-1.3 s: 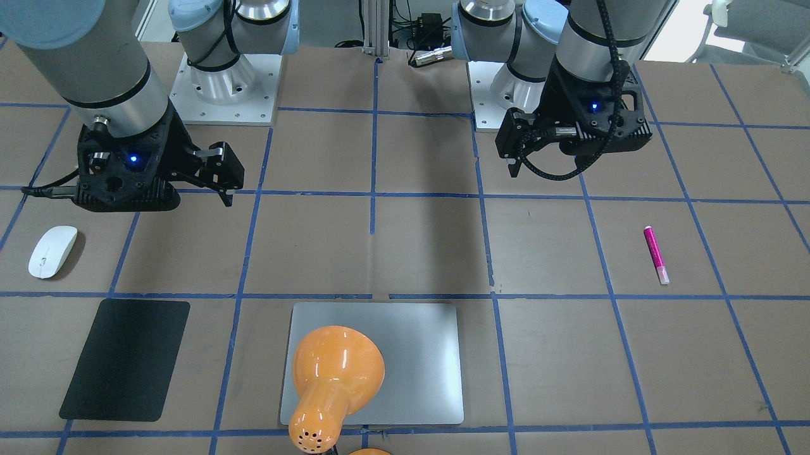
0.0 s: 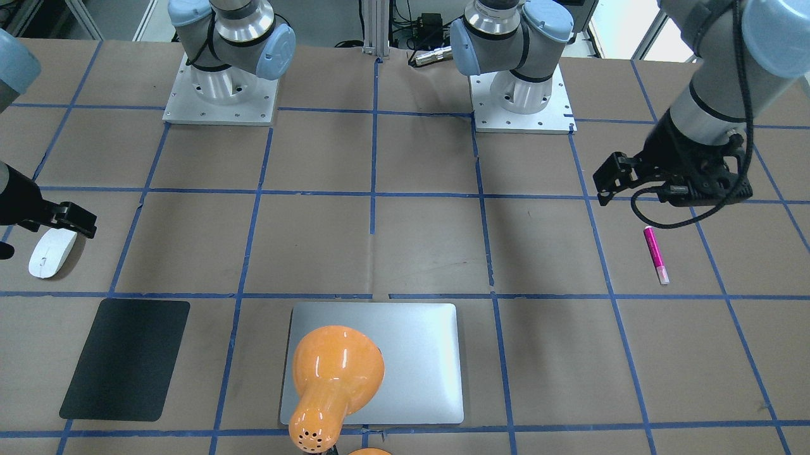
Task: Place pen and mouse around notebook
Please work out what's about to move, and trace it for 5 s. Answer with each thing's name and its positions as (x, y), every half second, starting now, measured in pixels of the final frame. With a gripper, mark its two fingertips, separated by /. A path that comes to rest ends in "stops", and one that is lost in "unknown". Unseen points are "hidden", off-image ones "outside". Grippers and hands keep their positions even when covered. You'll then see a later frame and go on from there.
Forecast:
white computer mouse: (53, 252) (53, 252) (53, 252) (50, 257) (40, 273) (42, 296) (89, 340) (112, 350) (119, 351) (126, 352) (128, 353)
pink pen: (656, 255) (656, 255) (656, 255) (655, 255) (655, 255) (653, 254) (639, 252) (570, 262) (493, 256) (416, 250) (384, 249)
robot's left gripper: (654, 198)/(600, 202) (683, 242)/(638, 241) (673, 253)/(633, 252) (668, 262)/(632, 261) (661, 264)/(643, 264) (658, 263)/(650, 263) (643, 261)/(635, 263) (578, 269)/(572, 274) (485, 263)/(481, 270) (415, 244)/(413, 252) (384, 252)/(383, 259)
robot's right gripper: (94, 234)/(42, 227) (69, 235)/(23, 228) (72, 248)/(27, 243) (75, 249)/(34, 245) (66, 251)/(36, 248) (69, 287)/(33, 286) (122, 340)/(86, 339) (136, 343)/(102, 343) (143, 343)/(110, 341) (150, 346)/(106, 344) (152, 332)/(97, 331)

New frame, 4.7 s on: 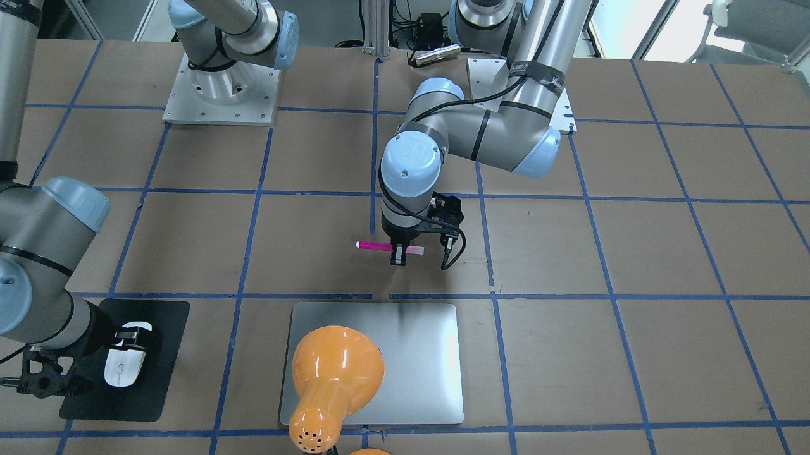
pink pen: (390, 248) (381, 249) (372, 251) stops
robot's left gripper: (401, 245)/(400, 253) (381, 251)/(380, 259) (391, 232)/(380, 263) (452, 214)/(405, 228) (548, 182)/(491, 183) (564, 164)/(506, 164) (569, 160)/(510, 160) (570, 143)/(512, 143) (568, 131)/(510, 131) stops
robot's right gripper: (151, 346)/(100, 343) (154, 317)/(95, 316) (208, 233)/(143, 230) (216, 161)/(145, 158) (220, 171)/(149, 168) (223, 172)/(153, 170) stops

